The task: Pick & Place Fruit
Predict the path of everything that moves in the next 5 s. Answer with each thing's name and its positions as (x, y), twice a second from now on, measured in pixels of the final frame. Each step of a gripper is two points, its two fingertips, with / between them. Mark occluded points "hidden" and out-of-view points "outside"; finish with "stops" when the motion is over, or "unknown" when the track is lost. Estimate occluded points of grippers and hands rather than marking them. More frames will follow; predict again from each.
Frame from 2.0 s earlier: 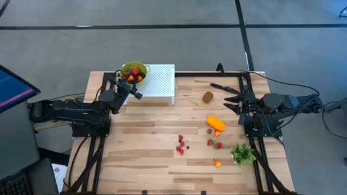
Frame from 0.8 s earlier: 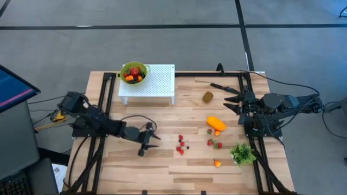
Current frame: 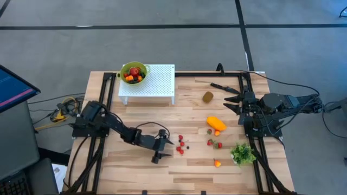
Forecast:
red raspberry: (178, 148) (178, 148) (178, 148) (179, 148) (179, 148) (179, 149) (179, 149) (178, 149) (178, 151) (178, 152) (178, 133)
robot's left gripper: (174, 145)/(171, 156) (178, 146)/(177, 155) (179, 144)/(178, 152) (179, 145)/(178, 153) (179, 147)/(178, 151) (179, 147)/(178, 151) (179, 147)/(178, 155) (182, 148)/(181, 155) (181, 150)/(181, 154) (181, 150)/(181, 153) (183, 136)/(183, 140)

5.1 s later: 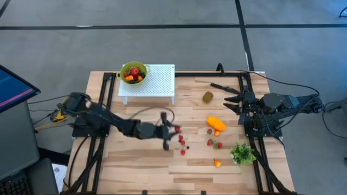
red raspberry: (177, 129) (161, 96) hidden hidden hidden hidden (138, 69) stops
robot's left gripper: (182, 127)/(182, 131) (164, 88)/(166, 91) (148, 72)/(150, 75) (139, 66)/(142, 69) (138, 66)/(143, 70) (155, 86)/(160, 93) (168, 129)/(167, 136) (172, 145)/(170, 152) (176, 146)/(175, 153) (177, 147)/(176, 151) (178, 148)/(178, 151)

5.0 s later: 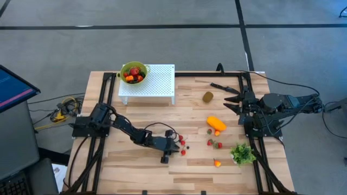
robot's left gripper: (178, 148)/(178, 151) (178, 149)/(178, 149) (180, 138)/(180, 138) (167, 104)/(167, 104) (147, 77)/(147, 77) (136, 71)/(137, 71) (141, 75)/(145, 80) (161, 109)/(162, 115) (174, 129)/(173, 134) (177, 132)/(176, 137) (180, 134)/(179, 139)

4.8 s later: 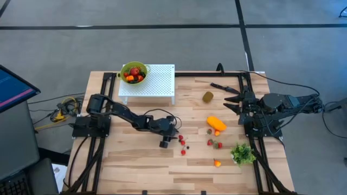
red raspberry: (181, 137) (181, 137) (181, 137) (181, 137) (181, 137) (181, 137) (181, 137) (182, 131) (163, 97) (147, 80) (141, 75)
robot's left gripper: (179, 133)/(177, 139) (181, 133)/(179, 140) (181, 134)/(179, 142) (182, 135)/(180, 143) (183, 135)/(182, 142) (183, 136)/(182, 142) (183, 138)/(182, 141) (185, 130)/(185, 134) (167, 93)/(168, 97) (144, 75)/(147, 77) (141, 73)/(144, 75)

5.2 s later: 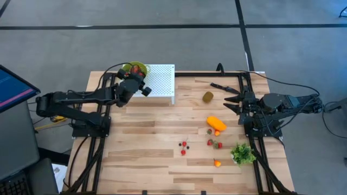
robot's left gripper: (140, 71)/(143, 74) (139, 71)/(145, 75) (159, 95)/(161, 101) (171, 126)/(170, 133) (176, 139)/(175, 145) (177, 137)/(176, 146) (179, 141)/(178, 150) (181, 144)/(179, 151) (182, 143)/(181, 150) (182, 144)/(181, 149) (182, 144)/(182, 146)

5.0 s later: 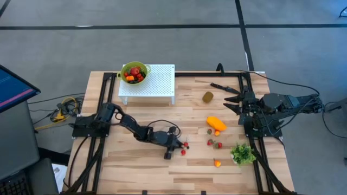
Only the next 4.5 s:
dark blueberry: (181, 146) (179, 124) hidden hidden hidden hidden (130, 75) stops
robot's left gripper: (182, 144)/(182, 146) (182, 124)/(182, 126) (159, 84)/(160, 86) (135, 70)/(137, 72) (135, 70)/(139, 73) (139, 73)/(144, 78) (158, 96)/(161, 103) (169, 130)/(167, 137) (174, 146)/(172, 153) (180, 150)/(178, 157)

